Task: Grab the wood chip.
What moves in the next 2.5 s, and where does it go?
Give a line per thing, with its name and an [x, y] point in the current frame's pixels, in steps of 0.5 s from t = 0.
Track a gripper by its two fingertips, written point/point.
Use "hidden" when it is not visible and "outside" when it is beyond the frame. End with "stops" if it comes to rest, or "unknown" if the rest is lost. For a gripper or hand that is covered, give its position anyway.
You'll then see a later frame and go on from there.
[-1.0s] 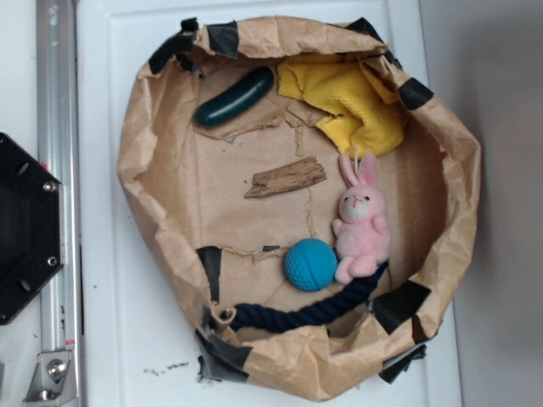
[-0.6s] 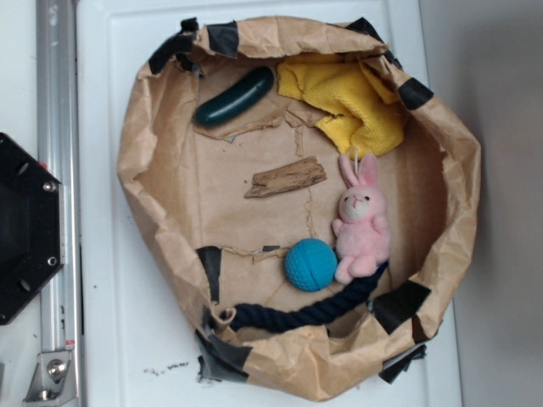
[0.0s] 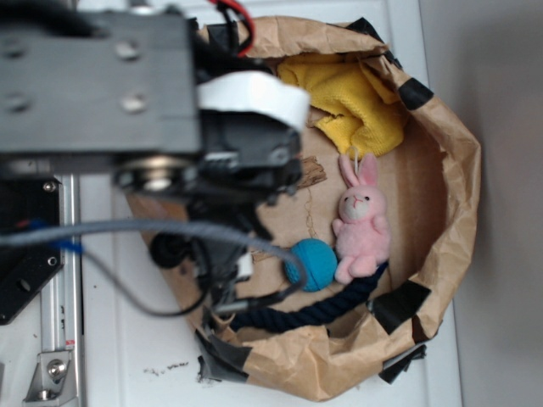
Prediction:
brown wood chip: [286, 178] [286, 178] [286, 178] [287, 180] [291, 174] [264, 175]
blue rubber ball: [311, 265] [311, 265] [311, 249] [312, 248] [311, 246] [292, 247]
black robot gripper: [236, 284]/[219, 136] [290, 245]/[271, 132] [309, 227]/[286, 127] [308, 220]/[289, 141] [303, 195]/[294, 163] [274, 194]/[267, 163]

